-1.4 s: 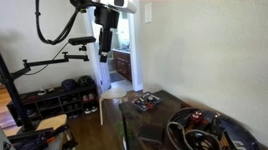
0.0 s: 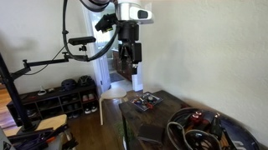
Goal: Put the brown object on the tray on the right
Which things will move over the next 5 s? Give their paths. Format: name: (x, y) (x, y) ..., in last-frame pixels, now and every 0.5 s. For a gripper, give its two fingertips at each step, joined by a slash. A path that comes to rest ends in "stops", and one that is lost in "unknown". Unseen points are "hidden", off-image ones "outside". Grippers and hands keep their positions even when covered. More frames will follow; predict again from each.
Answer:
gripper: (134, 74)/(125, 70) (141, 76)/(130, 72) (146, 79)/(134, 74) (164, 86)/(149, 81) (176, 88)/(158, 84) (177, 88)/(159, 85) (179, 90)/(161, 87) (184, 95)/(166, 93) (187, 97)/(169, 96) (190, 101)/(173, 100) (194, 105)/(176, 104)

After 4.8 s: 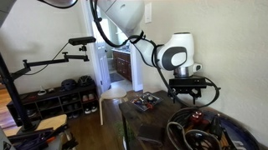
small reddish-brown object: (186, 108) (186, 108) (186, 108) (185, 108) (184, 105) (184, 98) (193, 100) (199, 106) (201, 115) (204, 121) (204, 122)
gripper: (193, 103)/(175, 103) (194, 106)/(176, 105) (192, 109)/(176, 108) (187, 109)/(179, 109) (186, 107)/(178, 106) (186, 98)/(178, 98) (196, 98)/(187, 98) (207, 109)/(196, 108) (206, 117)/(195, 115) (210, 119)/(194, 115) (212, 108)/(188, 104)

